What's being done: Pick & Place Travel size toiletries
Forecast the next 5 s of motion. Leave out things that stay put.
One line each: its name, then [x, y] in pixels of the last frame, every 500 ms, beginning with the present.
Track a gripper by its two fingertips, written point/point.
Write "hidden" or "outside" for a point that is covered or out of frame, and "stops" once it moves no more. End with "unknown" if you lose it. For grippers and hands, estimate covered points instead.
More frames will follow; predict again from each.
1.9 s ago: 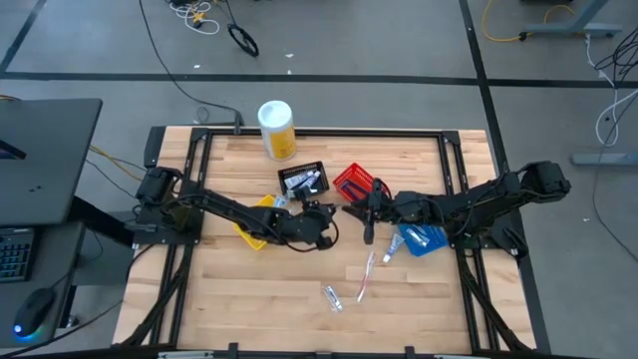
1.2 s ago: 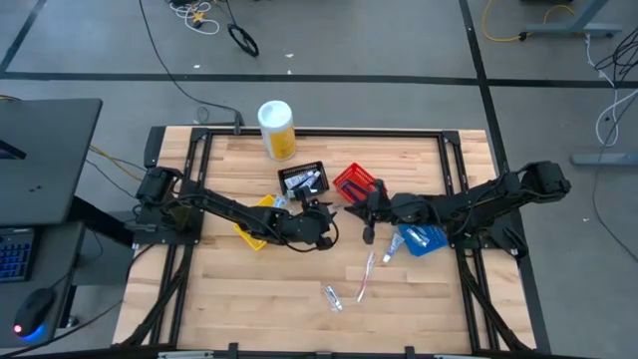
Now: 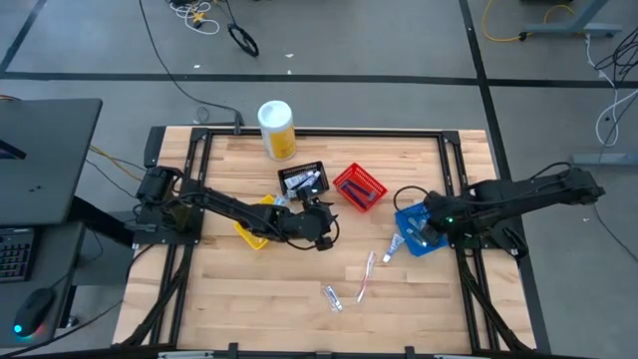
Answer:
wrapped pink toothbrush: [366, 276] [366, 276] [366, 276] [366, 276] [366, 276] [366, 276] [366, 276] [366, 276] [366, 276] [364, 275] [357, 267]
robot's left gripper: [333, 204]/[337, 214] [334, 206]/[338, 216] [336, 212]/[339, 222] [340, 230]/[341, 241] [340, 233]/[340, 244] [340, 230]/[341, 241] stops
robot's right gripper: [425, 230]/[425, 230] [423, 234]/[426, 231] [400, 235]/[402, 232] [378, 214]/[379, 210] [374, 227]/[375, 222] [364, 242]/[364, 237] [362, 259]/[360, 254] [368, 266]/[365, 261] [365, 276]/[363, 271] [367, 281]/[362, 273] [363, 276]/[360, 271]

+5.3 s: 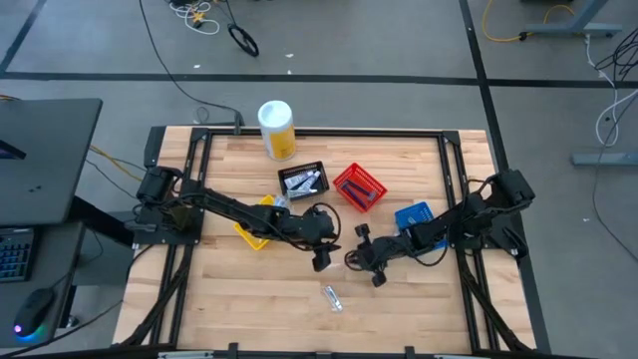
wrapped pink toothbrush: [352, 262] [334, 248] [332, 244] [328, 236] [310, 214] [284, 210] [274, 215] stops
robot's left gripper: [338, 238]/[340, 247] [327, 242]/[328, 252] [327, 245]/[327, 248] [326, 240]/[327, 242] [302, 222]/[303, 223] [266, 217]/[267, 218] [258, 223]/[260, 224] [261, 222]/[263, 224] [264, 221]/[271, 229] [263, 220]/[270, 227] [267, 227]/[267, 227]
robot's right gripper: [348, 261]/[347, 260] [336, 248]/[336, 247] [335, 246]/[335, 244] [334, 241]/[334, 236] [333, 230]/[334, 225] stops

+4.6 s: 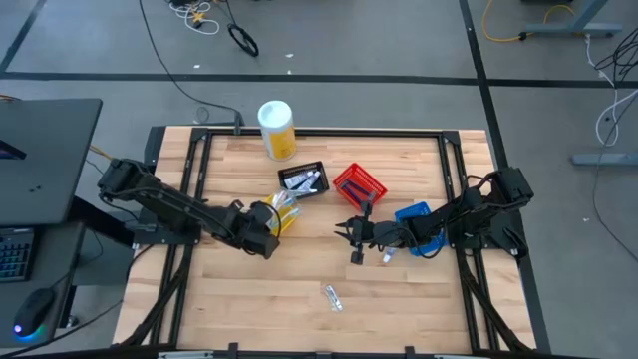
white-capped toothpaste tube: [394, 247] [394, 247] [394, 247] [394, 247] [394, 247] [394, 247] hidden hidden [343, 208] [343, 201] [343, 195]
robot's left gripper: [263, 221]/[267, 226] [267, 227]/[267, 227] [264, 229]/[265, 230] [260, 227]/[264, 233] [272, 220]/[277, 228] [284, 215]/[289, 224] [285, 214]/[289, 222] [288, 214]/[293, 222] [313, 219]/[317, 229] [331, 197]/[338, 209] [336, 199]/[342, 211]
robot's right gripper: [335, 232]/[336, 226] [335, 232]/[336, 227] [335, 232]/[336, 227] [335, 239]/[335, 234] [341, 248]/[340, 239] [390, 259]/[387, 250] [390, 253]/[387, 245] [372, 257]/[371, 253] [330, 211]/[331, 207] [334, 191]/[337, 188] [334, 193]/[336, 189]

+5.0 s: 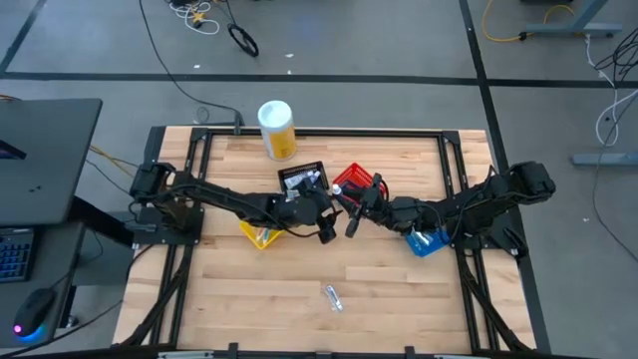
white-capped toothpaste tube: [343, 195] [341, 198] [341, 197] hidden hidden [310, 180] stops
robot's left gripper: [336, 199]/[342, 211] [334, 193]/[341, 205] [336, 195]/[339, 201] [335, 197]/[335, 197] [316, 181]/[316, 181] [296, 173]/[299, 177] [300, 172]/[306, 178] [324, 205]/[326, 213] [324, 243]/[323, 252] [331, 270]/[328, 279] [332, 288]/[325, 301]
robot's right gripper: [334, 193]/[336, 189] [331, 199]/[333, 195] [332, 197]/[334, 193] [332, 197]/[335, 190] [345, 208]/[349, 201] [344, 221]/[347, 214] [344, 222]/[347, 214] [345, 231]/[348, 224] [352, 246]/[355, 239] [360, 270]/[361, 263] [360, 275]/[362, 267]

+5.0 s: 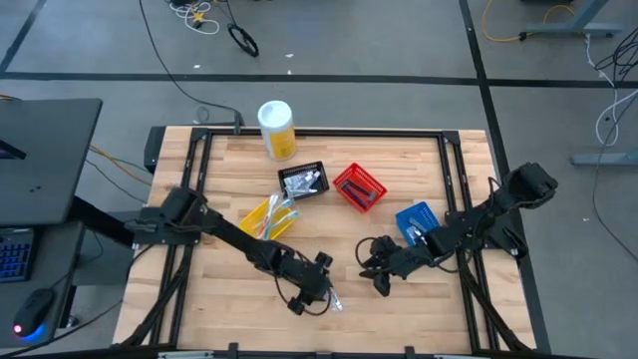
small silver-white toiletry packet: [333, 298] [334, 294] [336, 289] [343, 266] [348, 253] [351, 255] [353, 257] [353, 258] [386, 245] [419, 231] [418, 234]
robot's left gripper: [332, 288]/[325, 301] [336, 285]/[329, 298] [336, 281]/[334, 286] [346, 252]/[345, 256] [348, 252]/[347, 256] [352, 254]/[352, 258] [352, 254]/[352, 258] [353, 254]/[352, 261] [352, 252]/[351, 262] [352, 251]/[352, 261] [353, 247]/[352, 256]
robot's right gripper: [360, 275]/[362, 267] [361, 277]/[363, 270] [360, 274]/[362, 267] [359, 269]/[361, 260] [358, 261]/[360, 252] [354, 259]/[356, 250] [354, 257]/[355, 251] [355, 260]/[355, 257] [375, 253]/[376, 249] [423, 232]/[424, 229] [424, 230]/[428, 225]

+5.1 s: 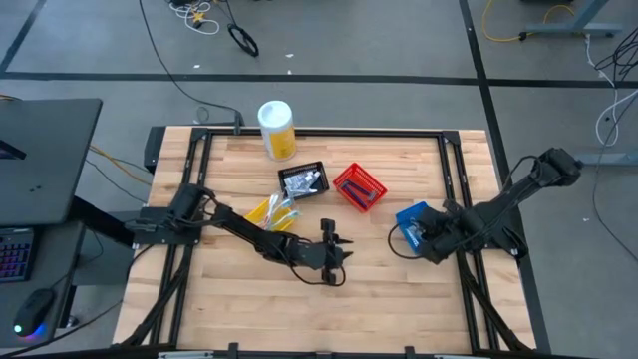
robot's left gripper: [352, 243]/[352, 253] [322, 210]/[323, 221] [262, 184]/[265, 195] [246, 195]/[246, 206] stops
robot's right gripper: [423, 231]/[427, 225] [385, 228]/[386, 219] [409, 229]/[406, 219] [426, 227]/[423, 218] [419, 236]/[416, 228] [408, 239]/[405, 231] stops

